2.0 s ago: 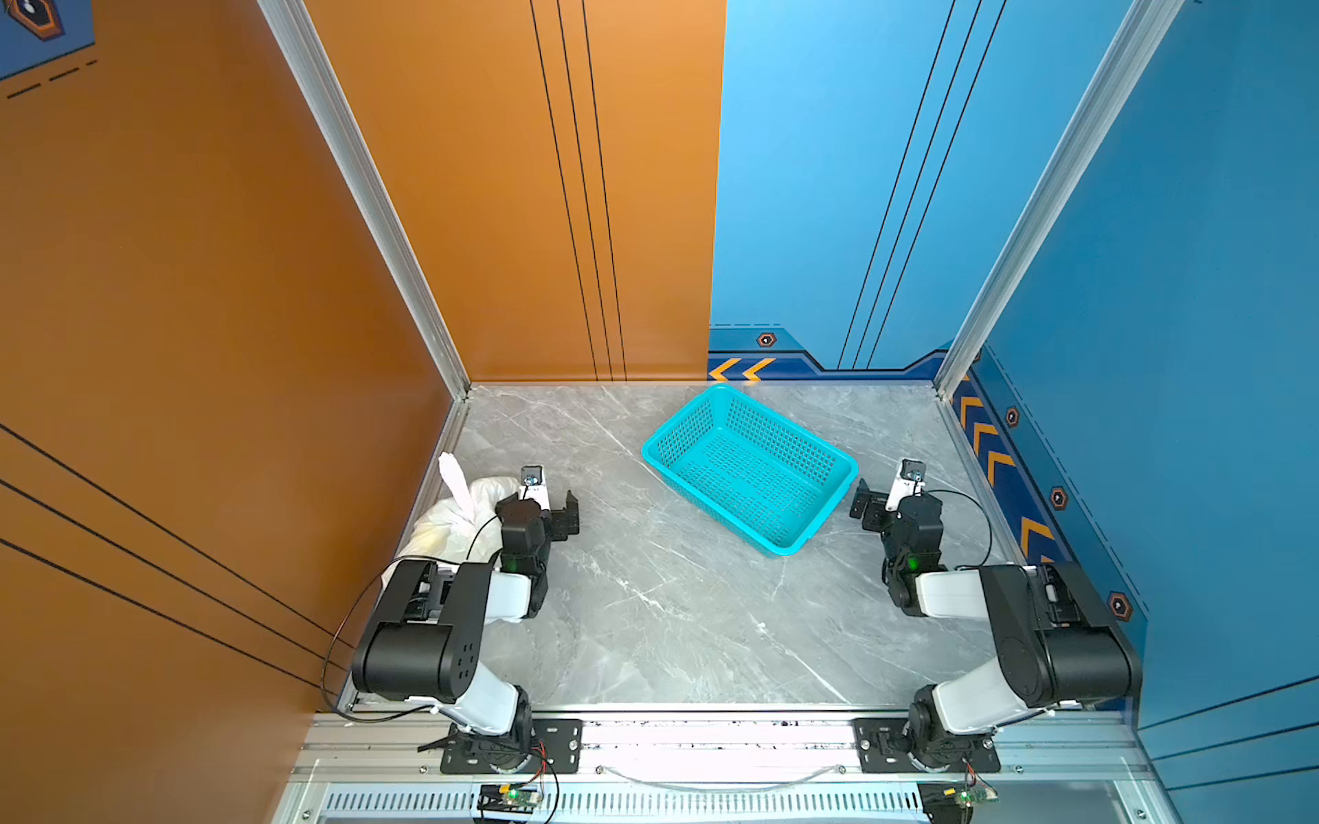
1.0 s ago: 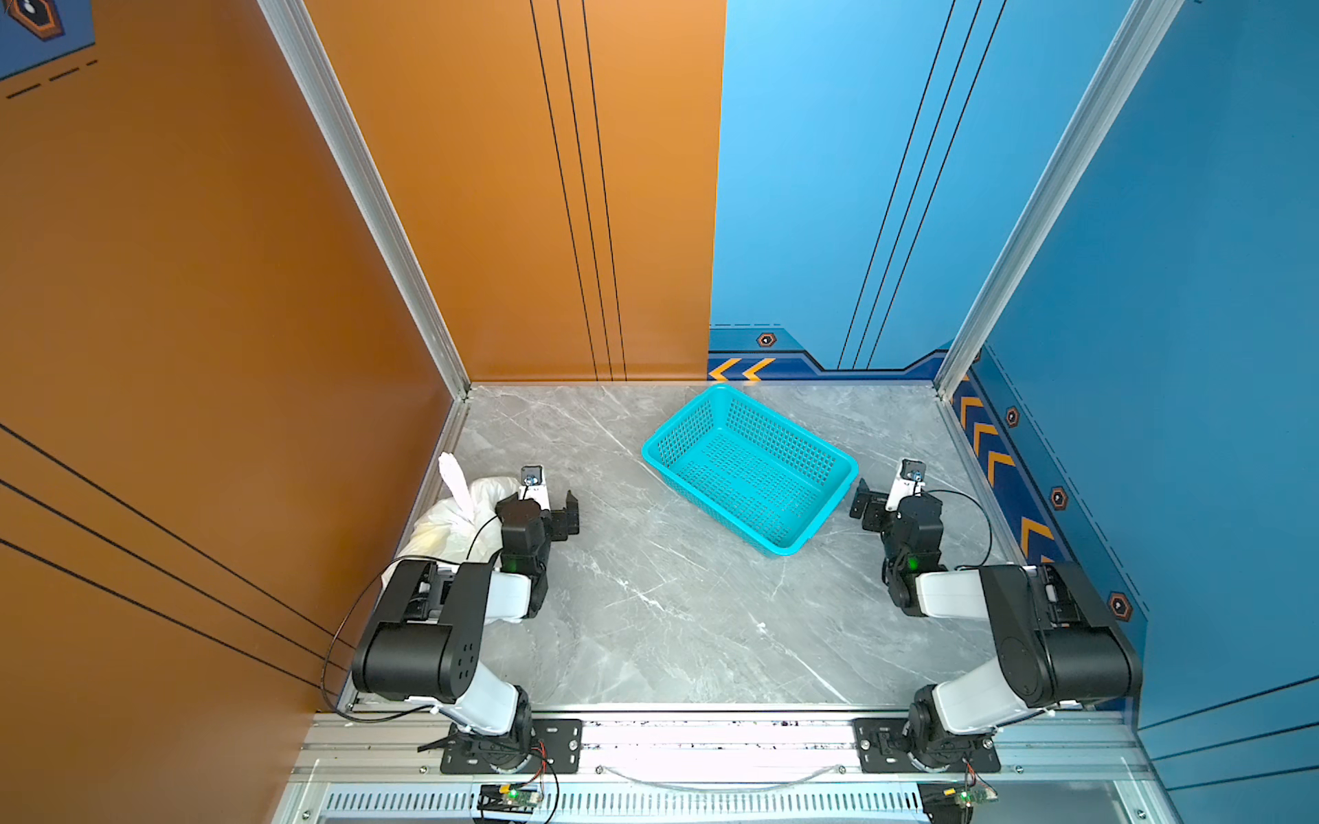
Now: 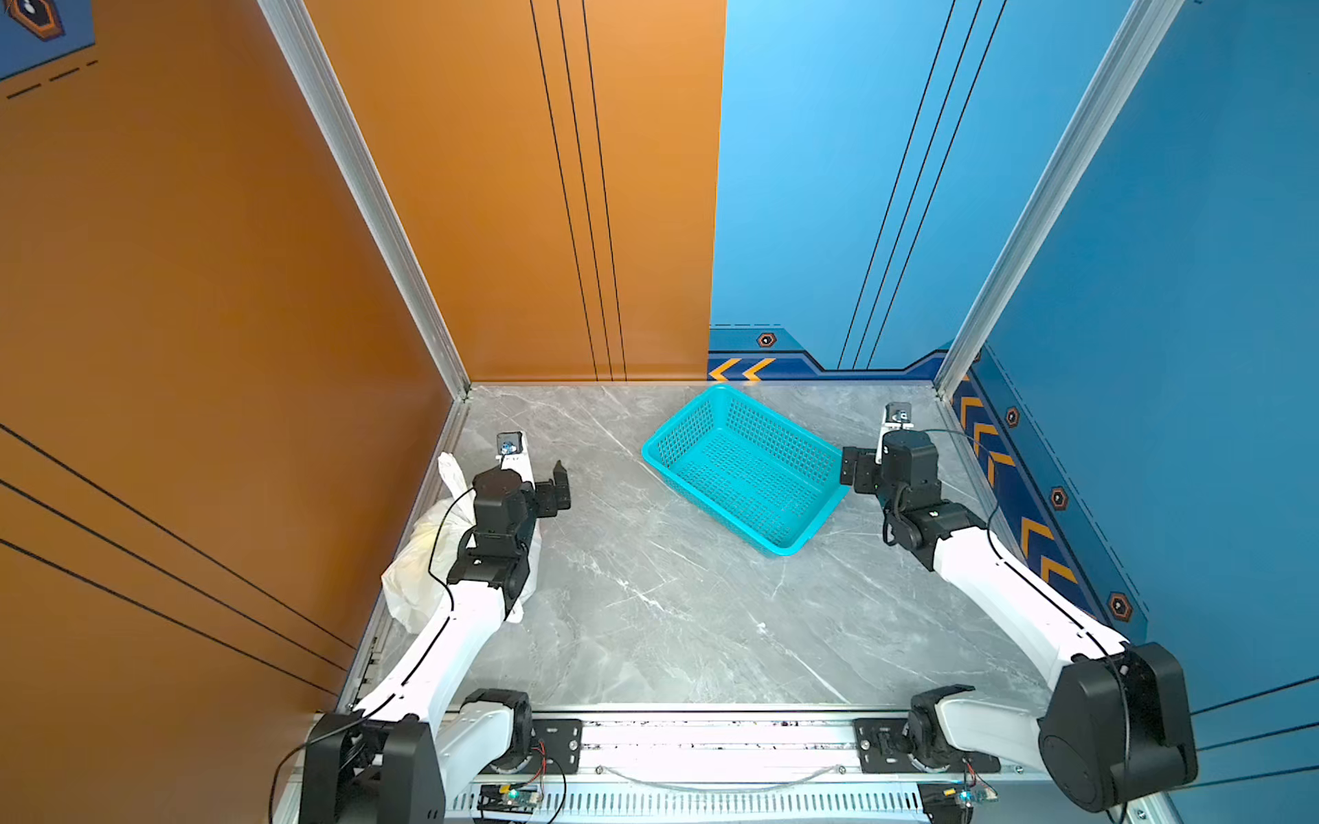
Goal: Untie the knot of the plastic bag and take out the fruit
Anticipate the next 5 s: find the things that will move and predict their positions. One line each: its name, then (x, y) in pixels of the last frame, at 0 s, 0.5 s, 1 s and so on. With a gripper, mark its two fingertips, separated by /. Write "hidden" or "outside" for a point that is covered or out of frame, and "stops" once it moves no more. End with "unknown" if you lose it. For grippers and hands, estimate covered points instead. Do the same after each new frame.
teal plastic basket: (748, 470) (748, 470) (749, 469) (767, 464) (835, 456) (869, 439) (890, 426) stops
white plastic bag: (460, 550) (460, 550) (460, 550) (460, 550) (460, 550) (460, 550) (460, 550) (460, 550) (462, 552) (474, 556) (585, 556)
robot's left gripper: (506, 467)/(560, 464) (546, 489)/(597, 485) (561, 496)/(611, 492) (563, 497)/(613, 494) (566, 499)/(616, 496) (569, 497)/(619, 495) (565, 498)/(615, 495) (473, 512)/(529, 488) (462, 533)/(495, 514) (508, 523)/(508, 522) (623, 507)/(623, 507)
robot's right gripper: (851, 449)/(908, 452) (723, 477)/(770, 453) (702, 517)/(730, 496) (723, 505)/(731, 500) (786, 473)/(793, 471) (816, 443)/(823, 443) (820, 428)/(830, 428) (800, 405)/(837, 404) (779, 432)/(818, 427) (787, 449)/(828, 444) (797, 481)/(837, 477)

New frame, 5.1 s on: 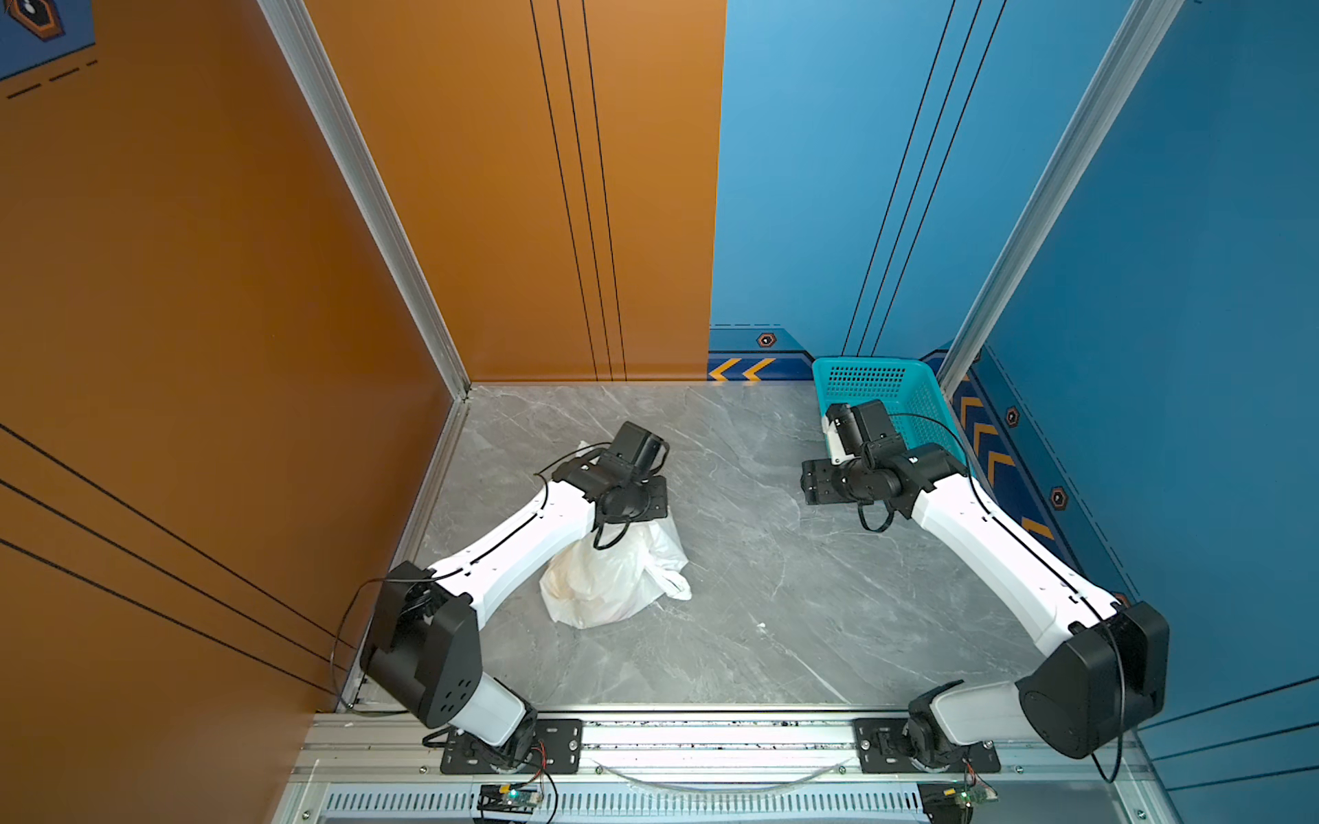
white plastic bag: (612, 556) (661, 550) (701, 545) (703, 544) (701, 542) (697, 540) (691, 542) (704, 539) (726, 536) stops
robot's left gripper: (652, 504)/(652, 504) (752, 522)/(760, 523) (715, 500)/(757, 512) (691, 534)/(723, 554) (705, 543)/(715, 551) (699, 542)/(700, 543) (694, 548)/(694, 548) (666, 530)/(667, 530) (635, 520)/(636, 520) (641, 516)/(642, 516) (633, 509)/(634, 509)
robot's right gripper: (802, 483)/(844, 480) (831, 479)/(875, 481) (825, 483)/(867, 484) (788, 500)/(829, 496) (777, 507)/(817, 502) (732, 515)/(768, 510) (717, 515)/(730, 515) (775, 508)/(776, 508) (828, 517)/(834, 520) (785, 499)/(825, 490) (773, 529)/(812, 502)

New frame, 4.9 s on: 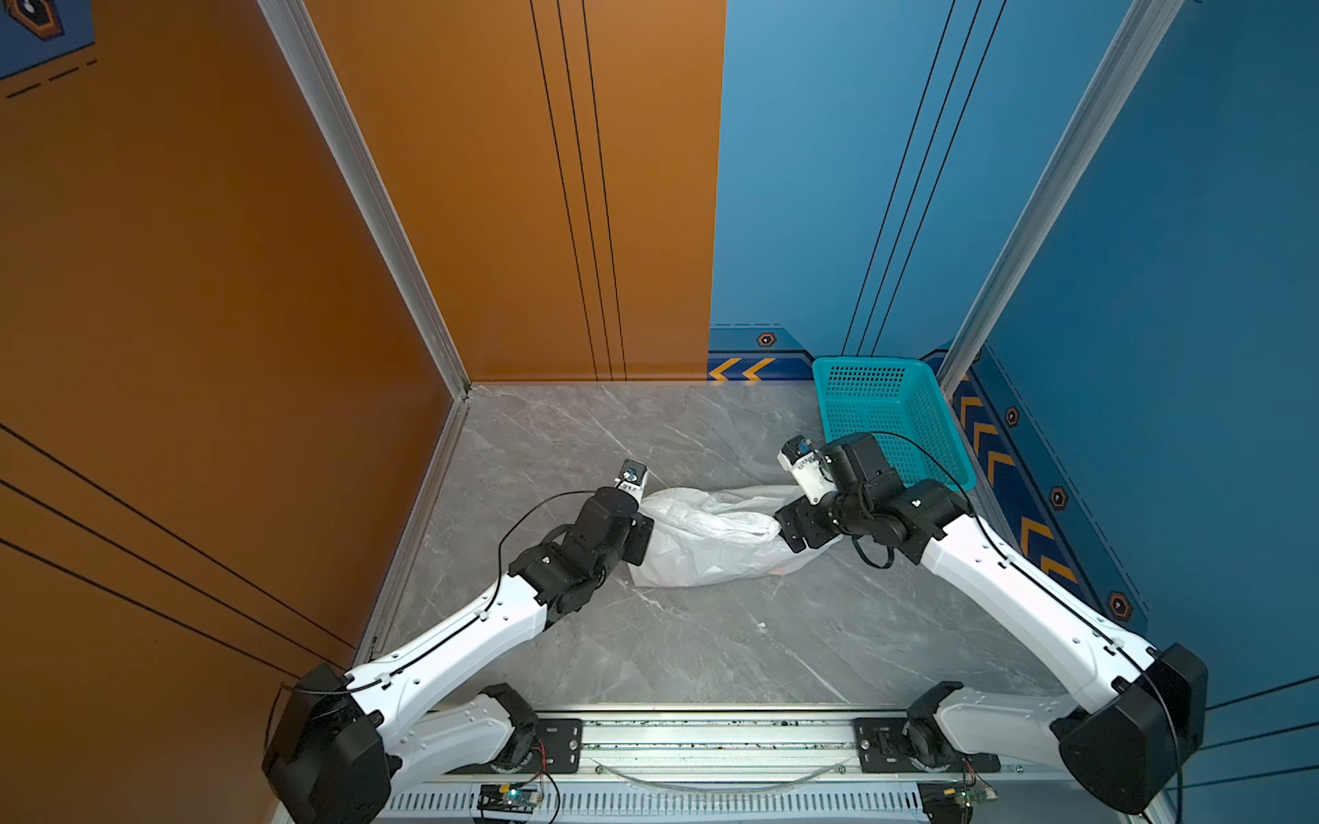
white plastic bag: (719, 534) (715, 534) (738, 534) (746, 534) (744, 534) (740, 535) (734, 534) (740, 538) (756, 546) stops
robot's left gripper: (635, 510)/(636, 510) (632, 508)/(633, 508) (625, 513)/(626, 514) (620, 503)/(672, 529) (678, 476)/(728, 505) (679, 457)/(729, 481) (624, 466)/(642, 473) (655, 486)/(656, 487) (684, 472)/(684, 473) (691, 478)/(691, 478) (662, 465)/(704, 489)
robot's right gripper: (772, 525)/(811, 500) (757, 525)/(788, 500) (807, 484)/(809, 484) (810, 483)/(811, 483) (798, 483)/(799, 483) (802, 483)/(803, 483) (808, 484)/(809, 483) (812, 495)/(848, 488) (778, 469)/(818, 435) (729, 505)/(755, 477) (763, 482)/(764, 481)

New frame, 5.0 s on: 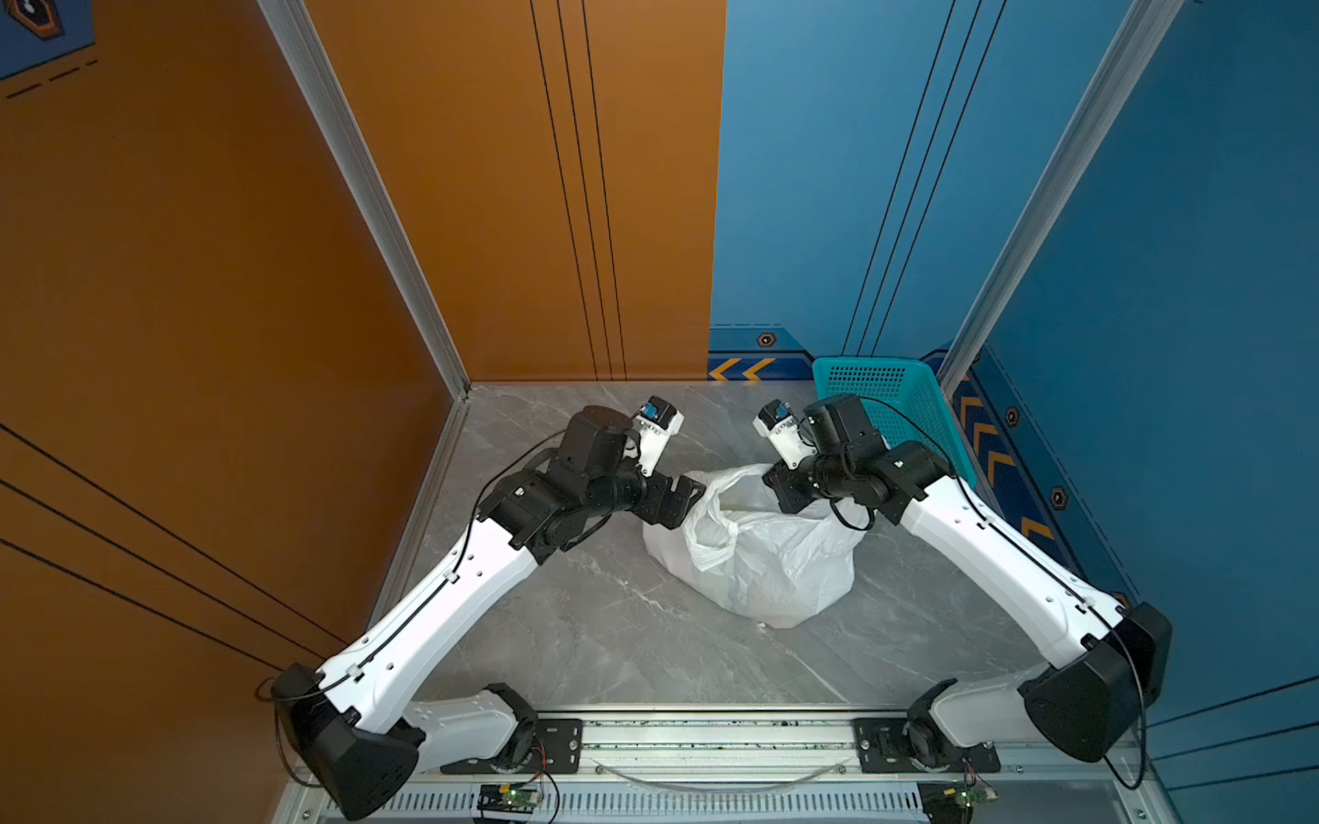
robot's left gripper: (658, 464)/(703, 490) (664, 479)/(708, 507) (695, 479)/(742, 505) (695, 462)/(746, 486) (708, 473)/(756, 505) (736, 479)/(787, 510) (666, 459)/(721, 474) (681, 460)/(734, 482) (679, 472)/(694, 478) (680, 487)/(680, 488) (683, 498)/(683, 498)
robot's right gripper: (764, 480)/(765, 480) (761, 471)/(762, 470) (756, 468)/(757, 467) (753, 468)/(754, 467) (764, 460)/(765, 459) (760, 462)/(761, 462) (756, 466)/(757, 465) (752, 471)/(752, 470) (755, 472)/(756, 472) (756, 472)/(768, 466) (755, 484)/(791, 463)

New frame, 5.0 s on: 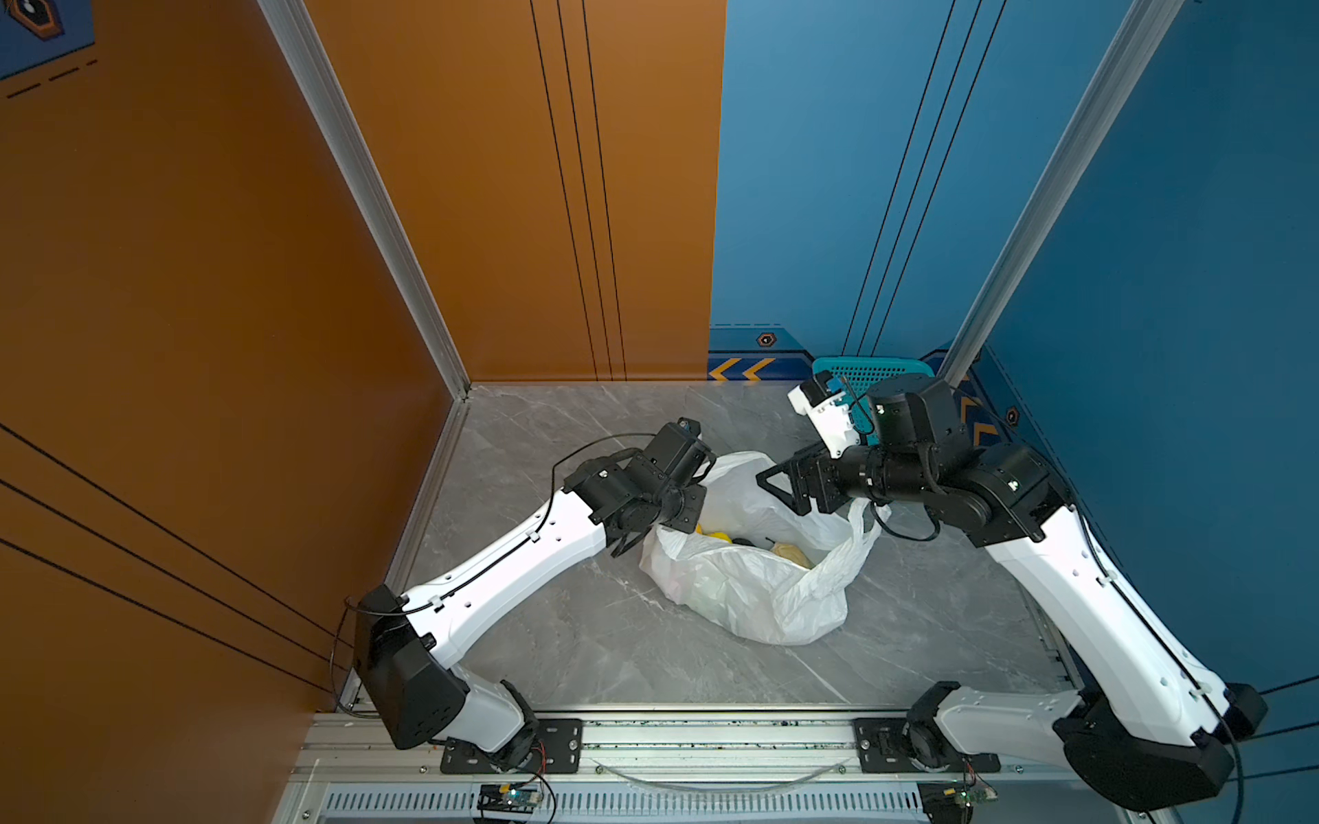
white plastic bag: (758, 550) (748, 554) (744, 542) (746, 537) (753, 541) (756, 555) (752, 560) (751, 561) (747, 571) (752, 574) (759, 584)
beige pear: (787, 558) hidden hidden hidden (777, 531) hidden (780, 538) (775, 540) hidden (775, 548) hidden
robot's left gripper: (682, 498)/(683, 498) (678, 504)/(678, 504) (682, 532)/(682, 532) (677, 517)/(677, 517) (673, 514)/(674, 514) (670, 530)/(670, 530) (671, 537)/(672, 537) (667, 537)/(668, 537) (665, 551)/(665, 551) (663, 560)/(663, 561) (662, 568)/(662, 568)
robot's right gripper: (758, 479)/(794, 459) (736, 536)/(768, 527) (744, 461)/(795, 460) (737, 521)/(787, 506) (761, 603)/(811, 578) (763, 629)/(814, 607) (718, 579)/(767, 568) (679, 636)/(721, 617) (700, 614)/(745, 601) (695, 628)/(741, 611) (703, 654)/(752, 632)

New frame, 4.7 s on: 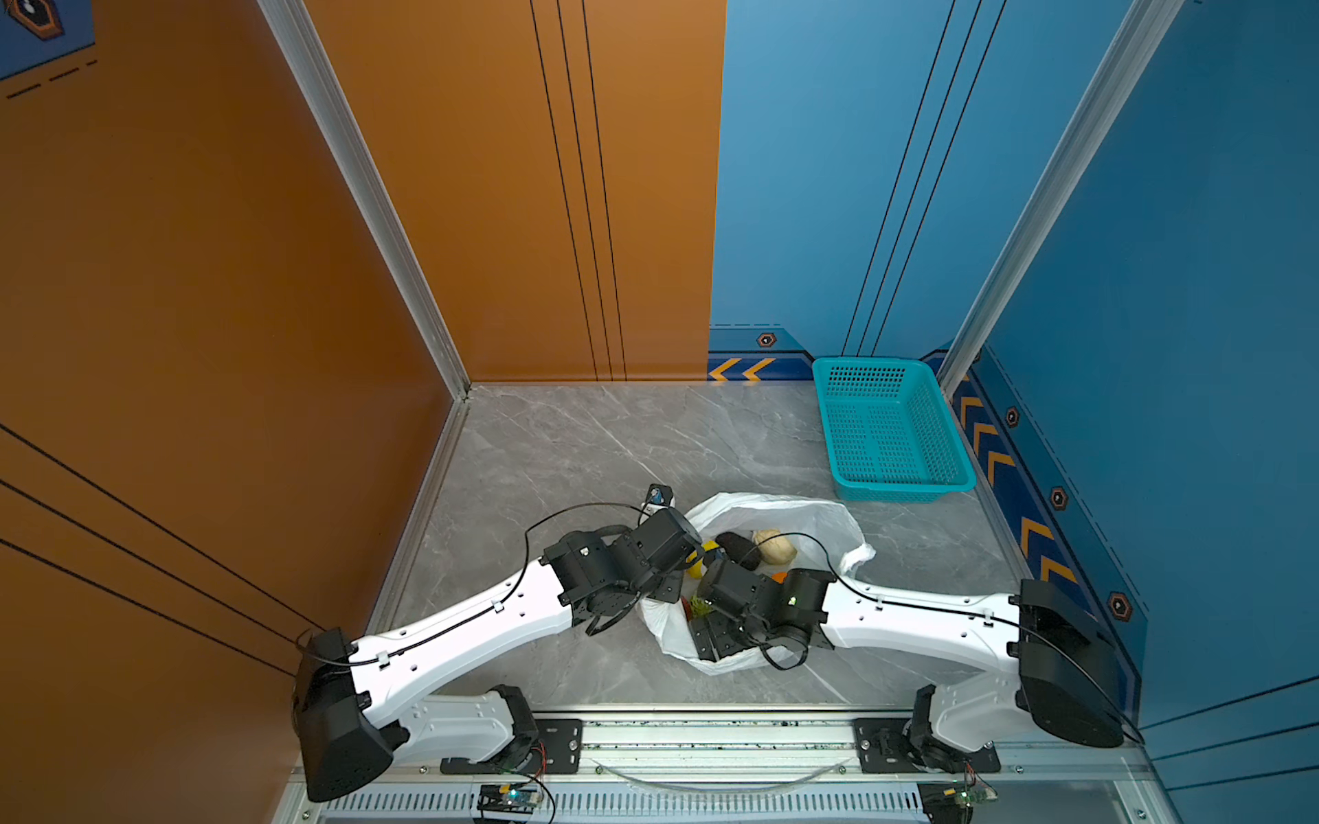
white plastic bag: (754, 575) (762, 591) (769, 600) (769, 581) (766, 576) (765, 575) stops
dark green avocado: hidden hidden (751, 594) (746, 577) (746, 575) (744, 577) (746, 581) (744, 580) (746, 575) (770, 540) (826, 465)
robot's left gripper: (663, 563)/(664, 563) (664, 586)/(665, 586) (669, 596)/(670, 597) (675, 568)/(676, 568) (681, 569)/(682, 569) (679, 569)/(680, 569) (682, 558)/(682, 558) stops
robot's right gripper: (694, 645)/(743, 623) (711, 647)/(761, 627) (761, 658)/(810, 640) (749, 614)/(798, 602) (739, 605)/(788, 595) (732, 581)/(775, 580) (722, 561)/(760, 562) (728, 570)/(753, 571) (727, 562)/(752, 562) (739, 551)/(765, 551) (821, 439)/(845, 448)

